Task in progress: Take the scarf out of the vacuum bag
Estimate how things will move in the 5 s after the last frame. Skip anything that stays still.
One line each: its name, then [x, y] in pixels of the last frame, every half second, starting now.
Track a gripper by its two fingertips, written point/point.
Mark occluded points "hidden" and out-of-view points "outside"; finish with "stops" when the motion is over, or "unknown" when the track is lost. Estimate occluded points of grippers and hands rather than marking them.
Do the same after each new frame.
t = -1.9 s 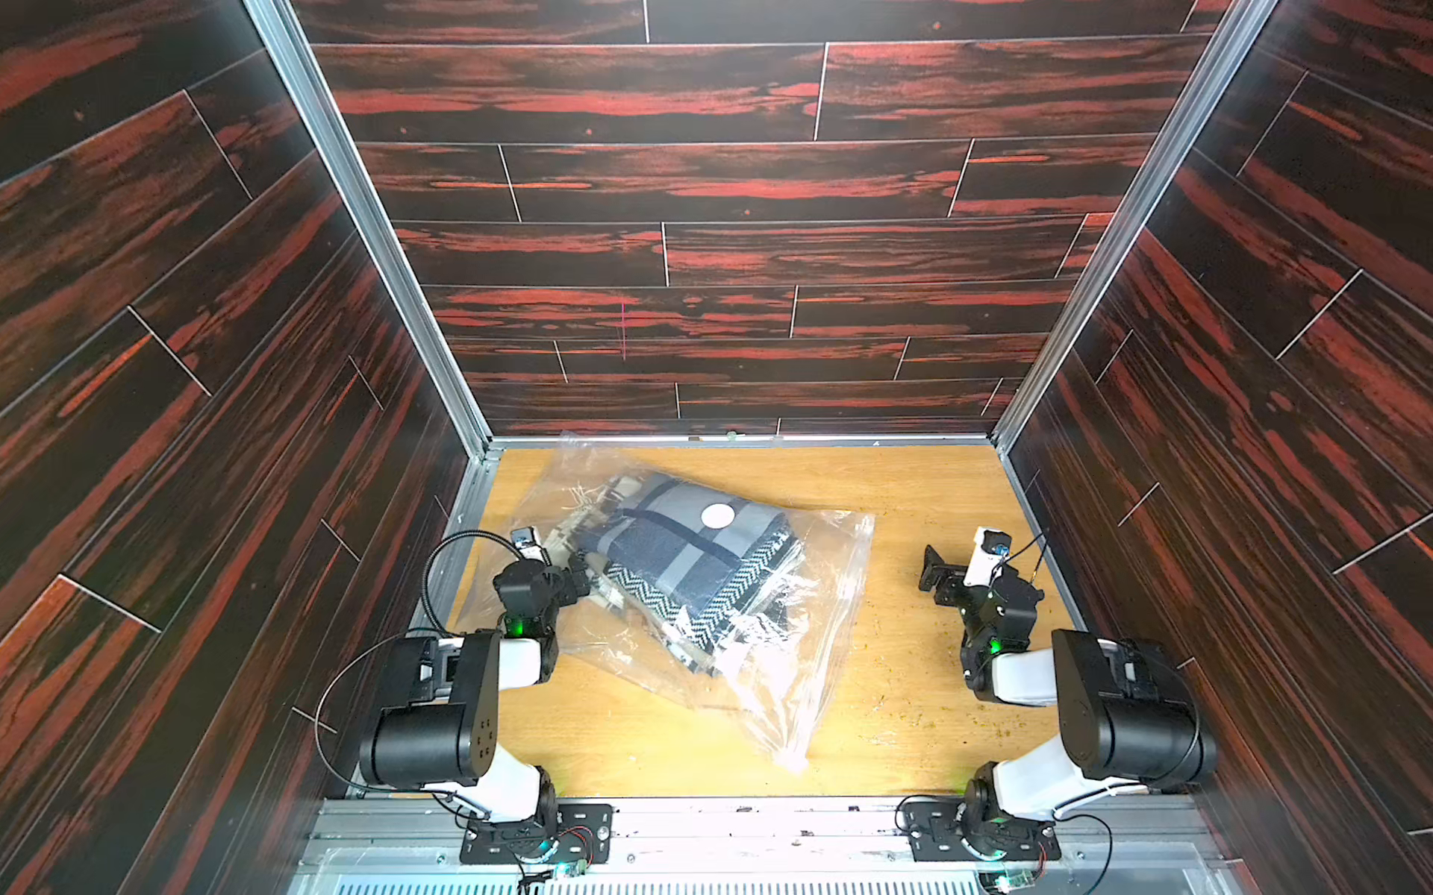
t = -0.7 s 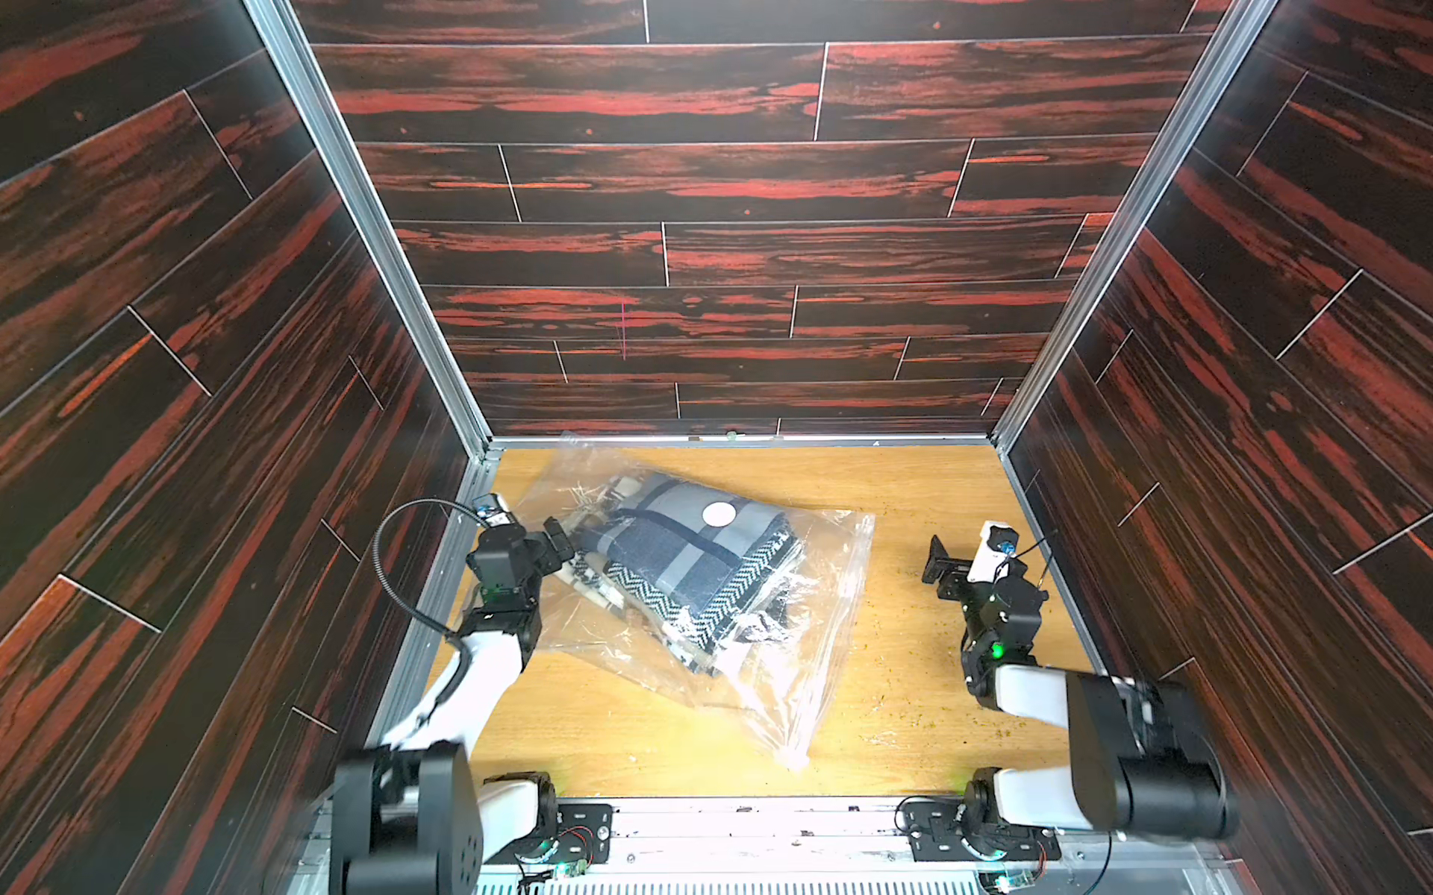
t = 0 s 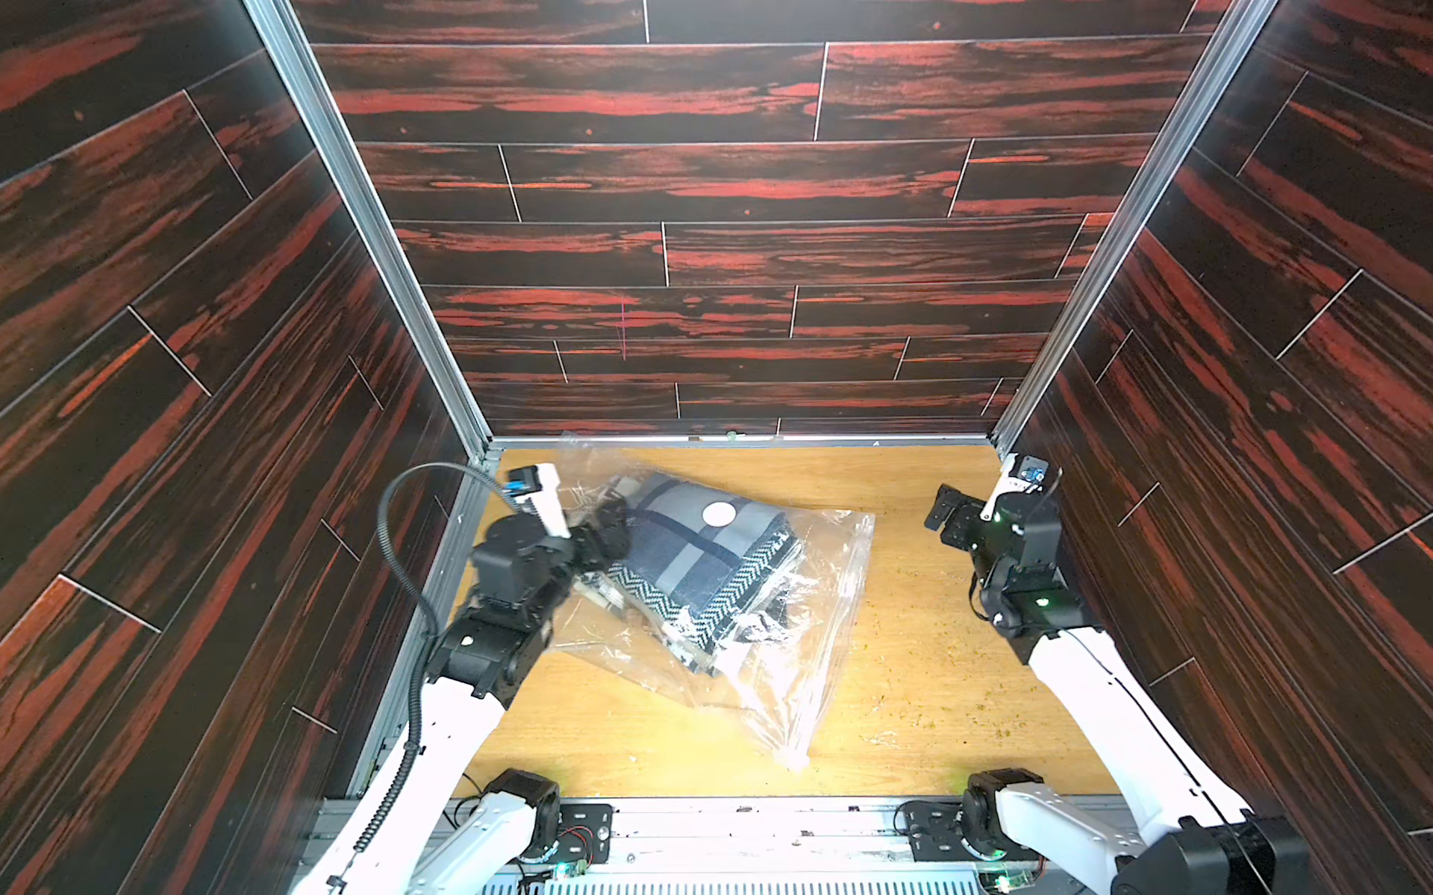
clear plastic vacuum bag: [676, 591] [676, 591] [676, 591] [676, 591] [676, 591] [670, 582] [665, 575] [660, 571] stops
robot's left gripper: [569, 513]/[626, 502] [677, 543]/[738, 550] [770, 584]/[834, 610] [809, 610]/[867, 645] [810, 621]/[827, 635] [802, 605]/[803, 606] [753, 568]/[755, 568] [755, 565]/[756, 566] [739, 532]/[740, 532] [755, 520]/[757, 520] [732, 540]/[734, 541]
robot's right gripper: [942, 488]/[1002, 508] [921, 546]/[977, 566] [939, 561]/[983, 592] [972, 567]/[991, 612] [975, 560]/[989, 600] [949, 569]/[965, 601] [854, 594]/[871, 604] [795, 591]/[811, 598] [767, 591]/[784, 598] [746, 597]/[766, 602] [734, 570]/[756, 577]

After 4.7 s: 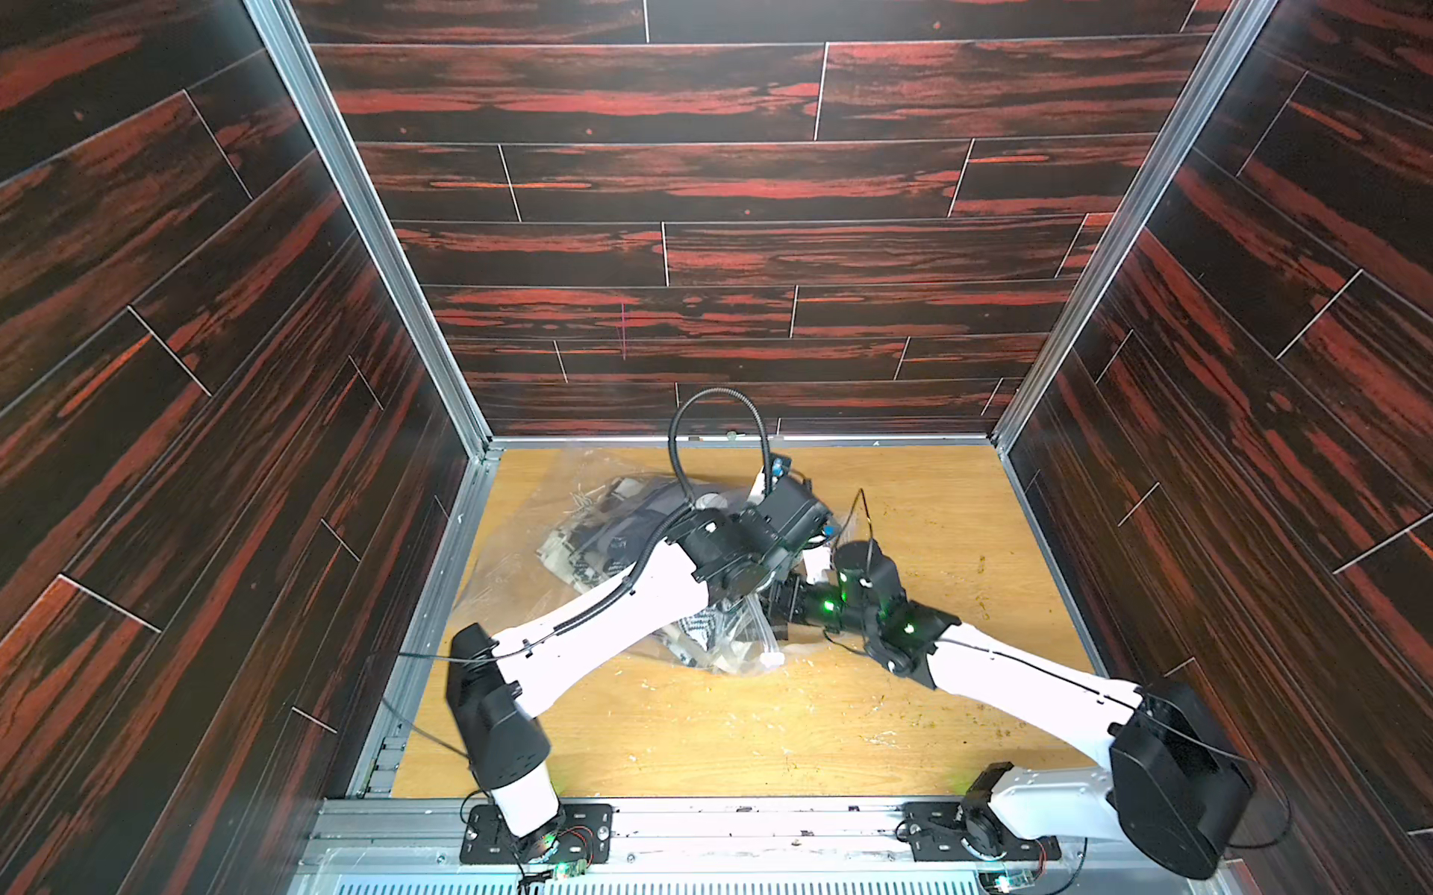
blue and grey plaid scarf: [683, 541] [683, 541] [683, 541] [683, 541] [683, 541] [683, 541] [693, 545] [710, 554] [734, 569] [778, 590] [850, 612]
robot's left gripper: [755, 530]/[757, 531] [728, 545]/[730, 546] [722, 564]/[723, 565] [722, 564]/[723, 564] [721, 562]/[723, 562] [719, 557]/[720, 558] [713, 551]/[715, 551] [711, 547]/[713, 548] [718, 546]/[719, 547] [727, 545]/[728, 545] [718, 533]/[719, 534]
robot's right gripper: [738, 587]/[760, 591] [737, 563]/[758, 571] [733, 546]/[750, 559] [729, 545]/[745, 559] [719, 538]/[733, 552] [720, 538]/[722, 539] [736, 541]/[738, 541] [755, 539]/[757, 539] [806, 566]/[808, 567] [853, 599]/[855, 599] [924, 613]/[928, 613]

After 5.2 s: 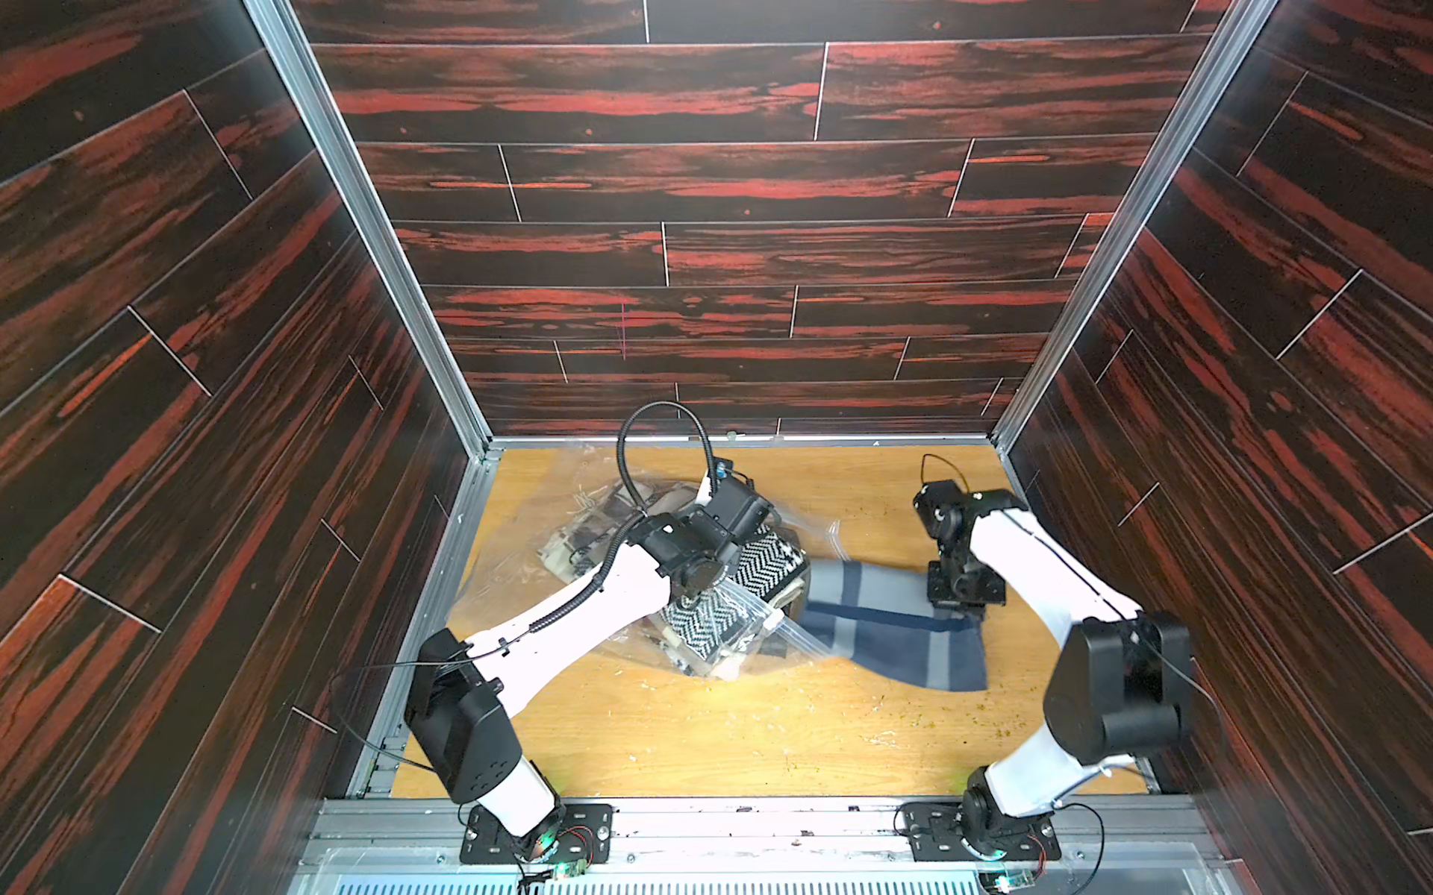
blue and grey plaid scarf: [889, 622] [952, 606] [962, 596] [950, 581] [947, 529] [951, 504] stops
robot's left gripper: [703, 531]/[704, 531] [690, 529]/[692, 530] [686, 527]/[688, 528] [689, 527]/[690, 528] [689, 527]/[690, 527] [690, 528]/[691, 528] [697, 528]/[698, 528] [721, 537]/[723, 537] [750, 579]/[751, 580] stops
robot's right gripper: [968, 612]/[972, 612] [1021, 568]/[1024, 568] [1017, 542]/[1020, 543] [965, 534]/[968, 535] [987, 471]/[989, 473] [991, 480]/[992, 482] [985, 465]/[1030, 493] [931, 437]/[978, 461] [851, 540]/[882, 561] [800, 578]/[823, 589] [788, 569]/[813, 581]

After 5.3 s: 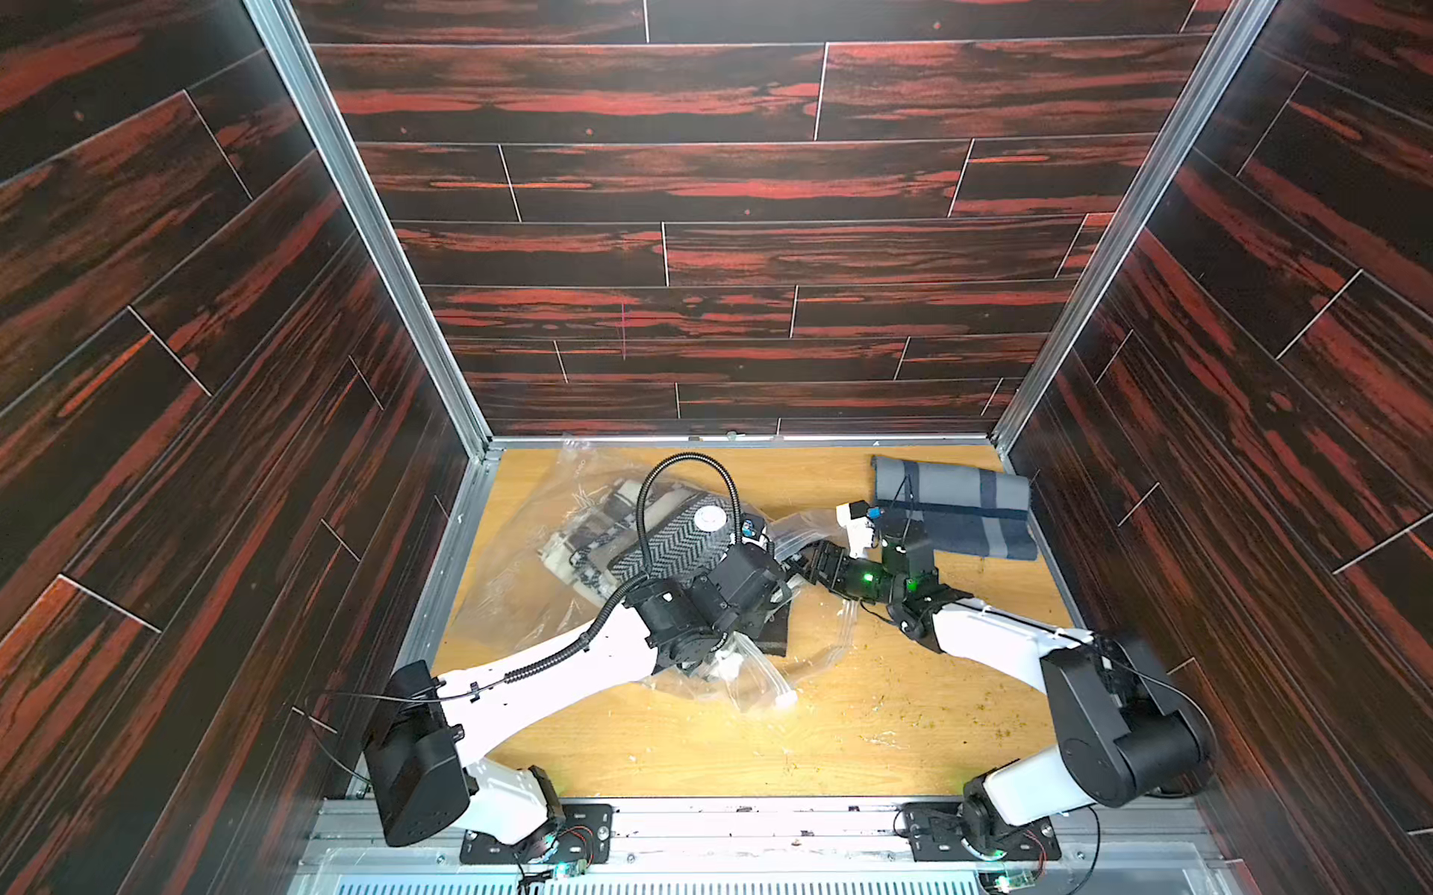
black and white chevron scarf: [701, 571] [701, 571] [703, 571] [713, 572] [732, 575] [778, 587] [842, 599] [900, 596] [938, 571] [970, 533] [965, 497]
robot's left gripper: [744, 584]/[745, 585] [743, 583]/[744, 584] [734, 577]/[735, 577] [723, 570]/[724, 570] [718, 569]/[719, 570] [716, 568]/[718, 569] [713, 570]/[715, 570] [705, 568]/[707, 568] [683, 559]/[685, 559] stops
robot's right gripper: [782, 555]/[805, 567] [779, 555]/[793, 562] [784, 550]/[785, 551] [781, 543]/[782, 543] [801, 544]/[803, 545] [855, 533]/[857, 533] [921, 552]/[923, 553] [961, 554]/[964, 555] [999, 518]/[1002, 519] [1001, 481]/[1003, 482] [988, 437]/[991, 438]

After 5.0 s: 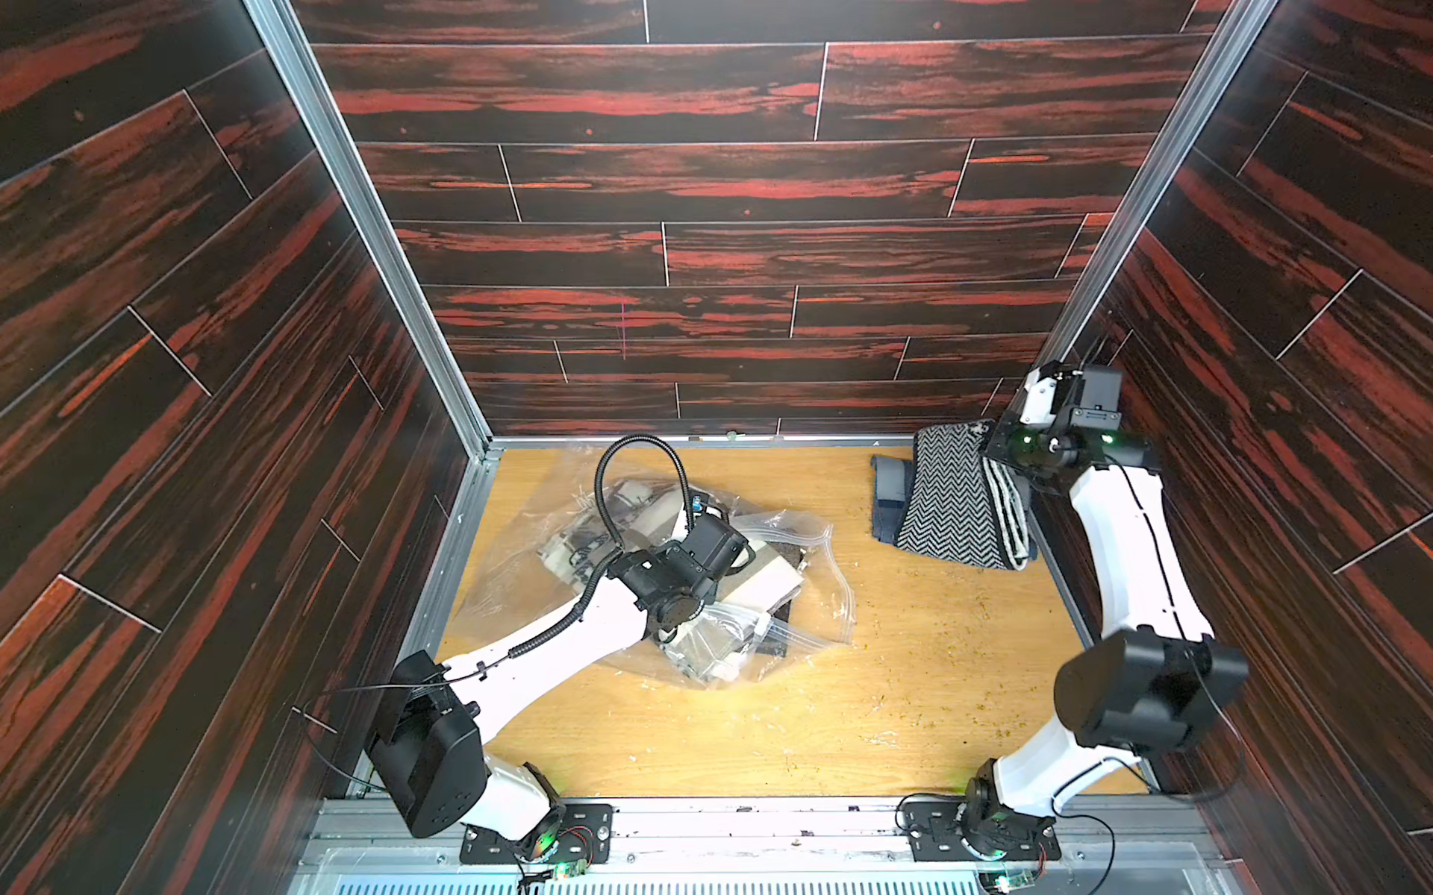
black and white chevron scarf: [965, 497] [972, 508] [981, 526] stops
robot's left gripper: [681, 560]/[682, 560] [682, 561]/[683, 561] [685, 562]/[686, 563] [713, 568]/[714, 568] [728, 567]/[729, 567] [738, 572]/[739, 573] [749, 583]/[750, 584] [756, 597]/[758, 598] stops
robot's right gripper: [988, 437]/[991, 438] [1010, 448]/[1014, 450] [1001, 429]/[1054, 455] [913, 470]/[950, 495] [849, 544]/[871, 562] [835, 567]/[854, 583] [821, 583]/[837, 601] [804, 585]/[815, 602] [795, 590]/[805, 604] [779, 573]/[794, 586] [777, 581]/[785, 587]

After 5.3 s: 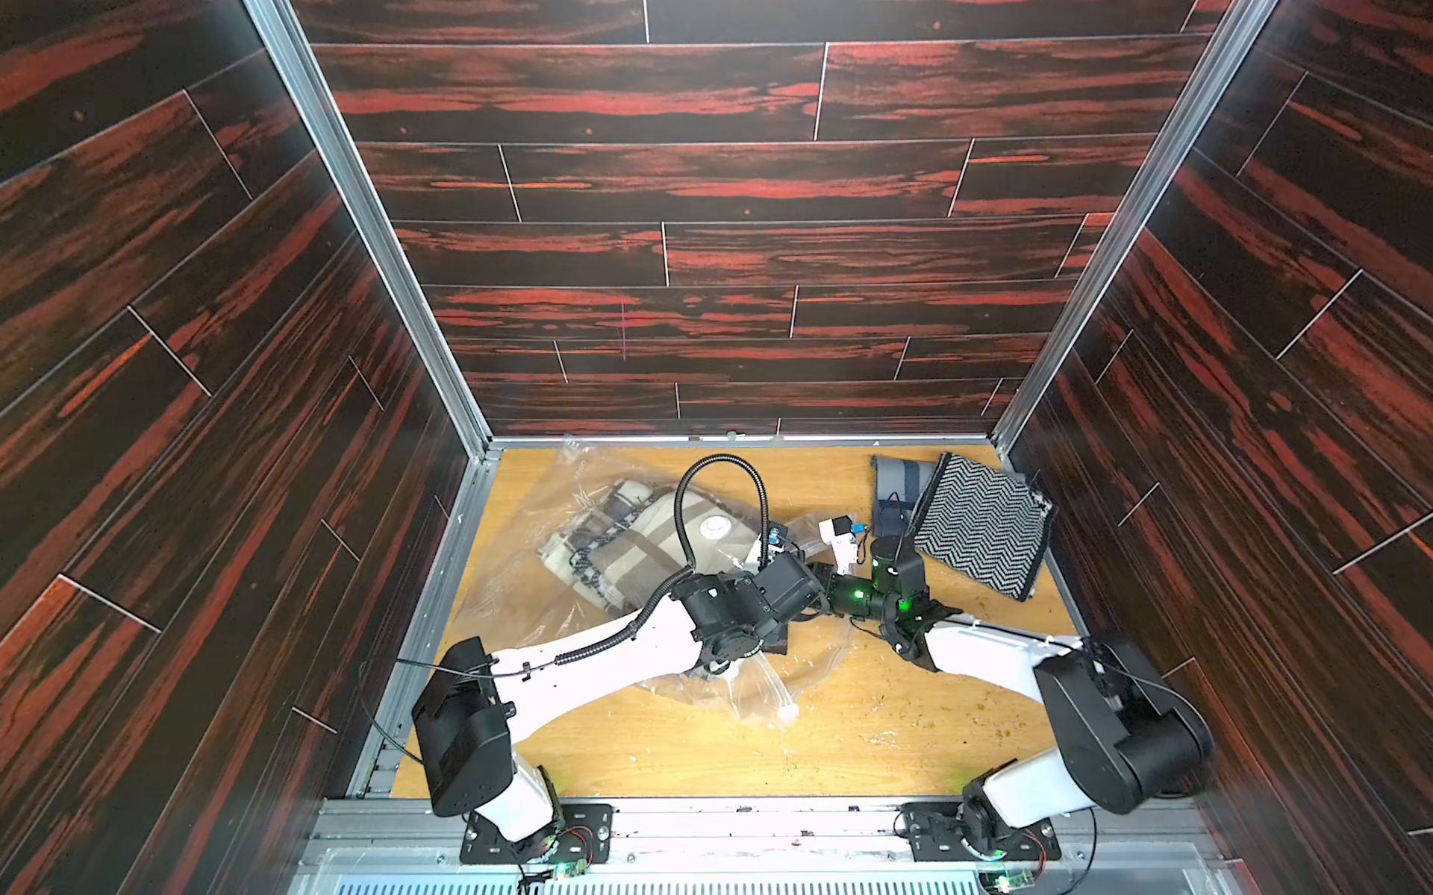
cream and beige plaid scarf: [690, 568] [690, 568] [690, 568] [690, 568] [690, 568] [693, 568] [707, 572] [742, 584] [784, 592] [827, 600] [853, 604]
robot's left gripper: [752, 592]/[753, 592] [748, 588]/[750, 588] [745, 588]/[746, 589] [740, 585]/[741, 586] [737, 586]/[738, 587] [737, 581]/[738, 581] [729, 576]/[730, 576] [719, 572]/[720, 572] [720, 573]/[722, 573] [722, 564]/[723, 565] [718, 559]/[719, 559]
robot's right gripper: [773, 578]/[781, 583] [771, 583]/[786, 590] [776, 575]/[796, 581] [770, 574]/[788, 578] [776, 579]/[778, 580] [778, 566]/[780, 566] [786, 561]/[788, 561] [816, 554]/[818, 554] [866, 562]/[868, 562] [924, 575]/[927, 576] [970, 577]/[973, 578]

